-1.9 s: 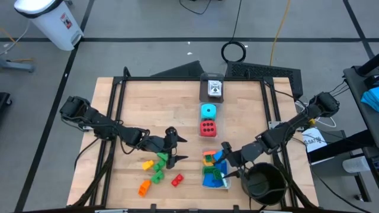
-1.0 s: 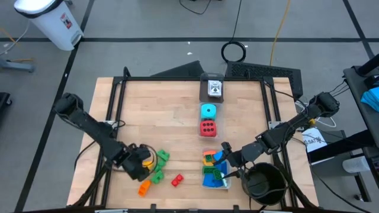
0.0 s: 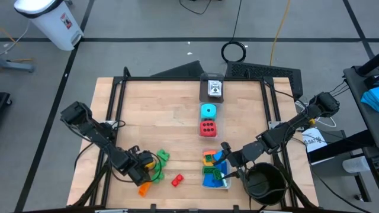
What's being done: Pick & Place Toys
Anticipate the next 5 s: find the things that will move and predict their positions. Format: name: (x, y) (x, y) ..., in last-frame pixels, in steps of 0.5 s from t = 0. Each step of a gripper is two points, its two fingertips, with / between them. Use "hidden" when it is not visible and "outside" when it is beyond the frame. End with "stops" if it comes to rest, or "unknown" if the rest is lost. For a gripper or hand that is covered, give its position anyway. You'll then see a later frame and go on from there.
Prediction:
yellow toy block: (150, 165) (148, 163) (175, 153) (185, 153) (189, 152) (197, 153) (208, 155) stops
robot's left gripper: (144, 162)/(147, 168) (143, 164)/(145, 168) (176, 151)/(177, 157) (191, 150)/(191, 156) (191, 150)/(191, 156) (191, 149)/(191, 158) (190, 149)/(191, 158) (190, 148)/(191, 158) (171, 173)/(170, 181) (143, 187)/(145, 195) (138, 192)/(141, 199)
robot's right gripper: (221, 178)/(215, 167) (218, 173)/(213, 161) (213, 169)/(209, 157) (194, 159)/(192, 147) (189, 156)/(188, 146) (192, 153)/(191, 148) (212, 159)/(211, 155) (213, 163)/(210, 152) (212, 164)/(209, 152) stops

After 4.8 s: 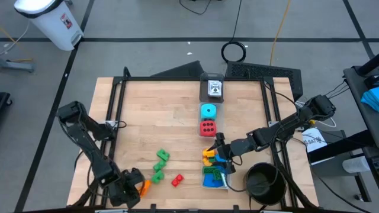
orange toy block: (144, 188) (149, 183) (157, 175) (176, 162) (199, 148) (200, 142) stops
green toy block: (163, 155) (163, 155) (163, 155) (169, 146) (180, 132) (191, 122) stops
green toy block: (159, 166) (159, 165) (159, 165) (142, 156) (122, 144) (129, 138) (130, 137) hidden hidden hidden hidden
green toy block: (158, 177) (162, 174) (170, 170) (173, 169) stops
robot's left gripper: (137, 192)/(140, 199) (148, 184)/(151, 191) (152, 174)/(155, 179) (154, 170)/(156, 173) (163, 169)/(163, 169) (143, 148)/(148, 153) (125, 139)/(135, 142) (126, 140)/(135, 141) (135, 143)/(142, 145) (152, 144)/(156, 148) (148, 139)/(156, 146)

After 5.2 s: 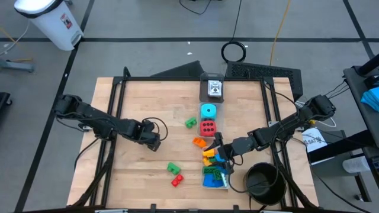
green toy block: hidden hidden (159, 141) (169, 146) (179, 150) (183, 153) (185, 153) (195, 161) (212, 173) (222, 179) (223, 179)
robot's left gripper: (143, 137)/(153, 143) (149, 139)/(155, 145) (151, 139)/(154, 143) (155, 138)/(155, 138) (169, 142)/(169, 143) (182, 150)/(182, 150) (183, 149)/(183, 149) (183, 150)/(183, 151) (182, 147)/(182, 151) (180, 146)/(181, 154) (173, 157)/(171, 168)
robot's right gripper: (208, 165)/(204, 152) (208, 165)/(204, 152) (208, 165)/(204, 152) (208, 165)/(204, 152) (205, 158)/(203, 145) (191, 157)/(191, 145) (183, 158)/(182, 148) (185, 160)/(185, 156) (215, 176)/(212, 171) (220, 179)/(215, 168) (220, 178)/(214, 167)

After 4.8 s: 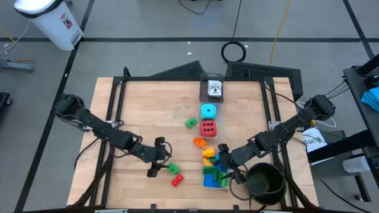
green toy block: (174, 169) (174, 169) (174, 168) (179, 162) (186, 152) (188, 151) (188, 151) (200, 156) (215, 163) (221, 167) (221, 167)
robot's left gripper: (173, 156)/(171, 167) (173, 161)/(171, 171) (176, 163)/(174, 173) (177, 159)/(177, 166) (189, 148)/(189, 156) (190, 148)/(190, 155) (190, 147)/(190, 155) (190, 147)/(190, 156) (189, 151)/(189, 160) (191, 143)/(193, 151) (195, 140)/(196, 148)
robot's right gripper: (220, 178)/(215, 167) (219, 179)/(213, 167) (219, 178)/(213, 167) (216, 177)/(211, 165) (203, 158)/(201, 146) (193, 155)/(192, 143) (189, 157)/(188, 145) (190, 154)/(189, 148) (214, 164)/(213, 161) (218, 166)/(217, 164) (217, 165)/(217, 163)

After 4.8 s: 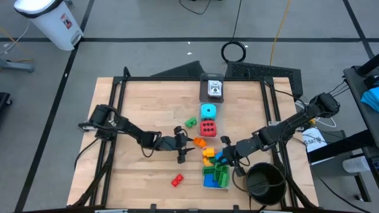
orange toy block: (200, 142) (201, 143) (201, 141) (200, 141) (199, 143) (199, 146) (200, 147) (211, 158) (215, 170) (210, 176) (210, 176)
robot's left gripper: (194, 141)/(195, 149) (198, 142)/(199, 149) (198, 143)/(198, 144) (199, 147)/(199, 147) (195, 148)/(195, 148) (195, 150)/(195, 150) (195, 150)/(195, 150) (194, 152)/(194, 155) (195, 143)/(195, 147) (189, 123)/(193, 130) (188, 118)/(194, 127)
robot's right gripper: (218, 165)/(217, 163) (217, 165)/(216, 163) (217, 165)/(217, 163) (217, 165)/(217, 163) (207, 145)/(207, 141) (194, 153)/(194, 141) (196, 149)/(196, 144) (210, 164)/(209, 160) (218, 171)/(215, 165) stops

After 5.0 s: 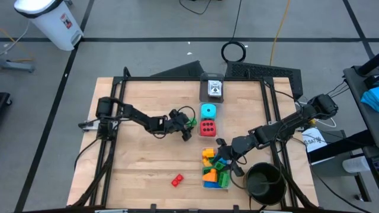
green toy block: (191, 122) (188, 121) (188, 140) (189, 147) (189, 147) (195, 150) (212, 158) (208, 160) stops
red toy block: (177, 180) (177, 180) (177, 180) (177, 180) (177, 180) (177, 180) (177, 180) (177, 180) (178, 182) (173, 165) (172, 156)
robot's left gripper: (188, 118)/(194, 127) (186, 120)/(189, 125) (186, 137)/(187, 143) (190, 146)/(191, 153) (190, 145)/(191, 152) (190, 148)/(191, 157) (190, 150)/(190, 159) (188, 155)/(188, 164) (180, 178)/(177, 187) (177, 162)/(177, 171) (171, 153)/(174, 161)
robot's right gripper: (217, 172)/(213, 164) (217, 172)/(213, 164) (217, 171)/(213, 163) (198, 154)/(197, 143) (191, 155)/(190, 142) (193, 152)/(192, 146) (213, 161)/(211, 155) (217, 170)/(212, 155) stops

